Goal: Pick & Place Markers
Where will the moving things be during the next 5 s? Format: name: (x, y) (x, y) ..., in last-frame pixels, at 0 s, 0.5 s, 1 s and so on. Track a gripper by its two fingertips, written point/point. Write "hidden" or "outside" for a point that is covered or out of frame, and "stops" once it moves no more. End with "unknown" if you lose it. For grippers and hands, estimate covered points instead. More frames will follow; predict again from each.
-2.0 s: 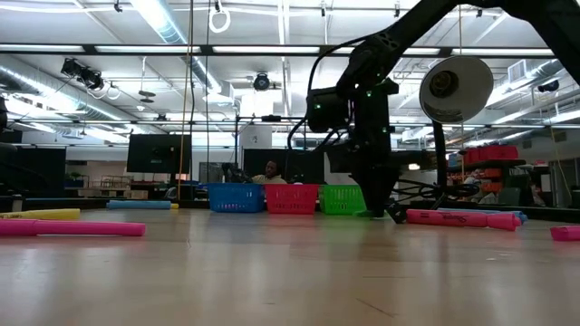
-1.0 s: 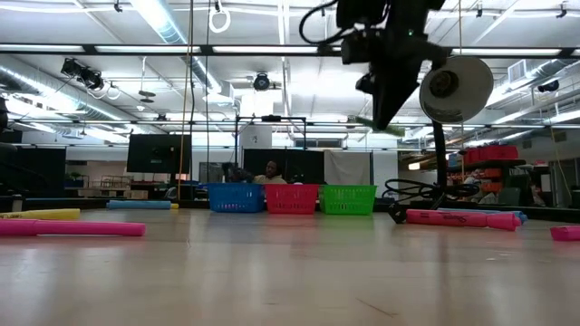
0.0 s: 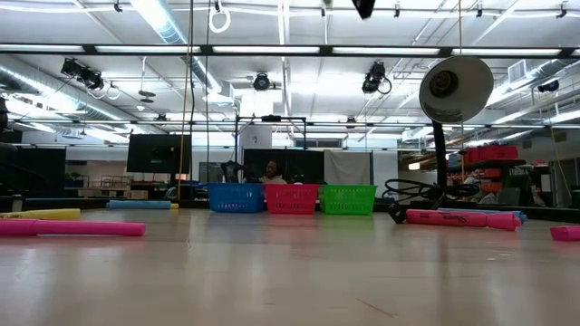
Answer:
green marker: hidden hidden hidden hidden hidden hidden hidden hidden (258, 71) (251, 120) (248, 161)
robot's left gripper: outside outside outside outside outside outside outside outside (268, 76)/(265, 76) (262, 123)/(258, 123) (246, 161)/(242, 162)

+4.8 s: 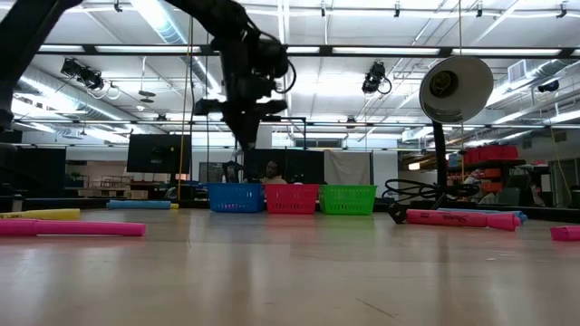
green marker: (247, 149) (248, 179) hidden hidden hidden hidden hidden hidden hidden hidden hidden
robot's left gripper: (250, 151)/(247, 151) (252, 175)/(249, 175) (250, 186)/(247, 187) (253, 186)/(242, 187) (255, 186)/(241, 188) (260, 185)/(249, 185) (254, 176)/(249, 175) (265, 120)/(264, 114) (269, 54)/(269, 41) outside outside

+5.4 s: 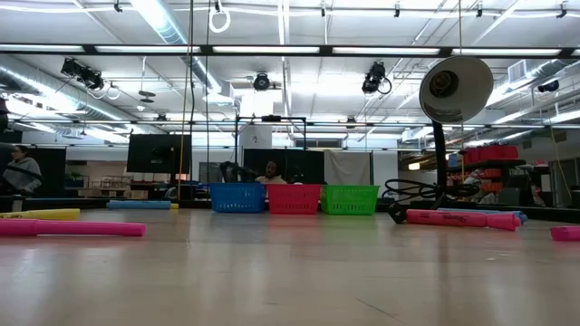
robot's left gripper: outside outside outside (223, 17)/(228, 4) (185, 53)/(191, 45) (166, 85)/(173, 80) (144, 134)/(150, 131) (136, 165)/(142, 164) (135, 181)/(142, 180) (143, 193)/(150, 194) (136, 206)/(141, 206)

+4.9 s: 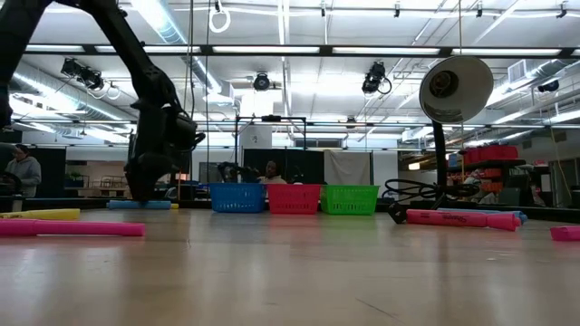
blue marker: (139, 205) (139, 205) (143, 193) (147, 181) (161, 140) (184, 93) (237, 22) hidden hidden hidden hidden
robot's left gripper: (137, 204)/(143, 204) (135, 206)/(136, 207) (138, 204)/(138, 204) (140, 180)/(141, 179) (142, 151)/(142, 149) (183, 97)/(182, 94) (237, 28)/(237, 24) outside outside outside outside

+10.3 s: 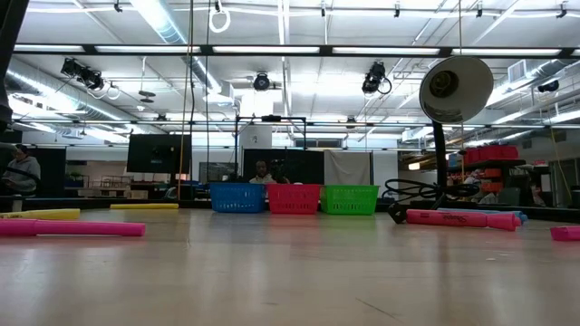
blue marker: hidden hidden hidden hidden (343, 2) (342, 29) (341, 57) (339, 85) (337, 115) (335, 145) (333, 169)
robot's left gripper: outside outside outside outside outside outside (223, 19)/(221, 4) stops
robot's right gripper: outside outside outside outside outside (324, 13)/(326, 14) (331, 63)/(334, 63) (334, 87)/(337, 88) (334, 124)/(337, 125) (333, 151)/(336, 151) (336, 173)/(339, 173)

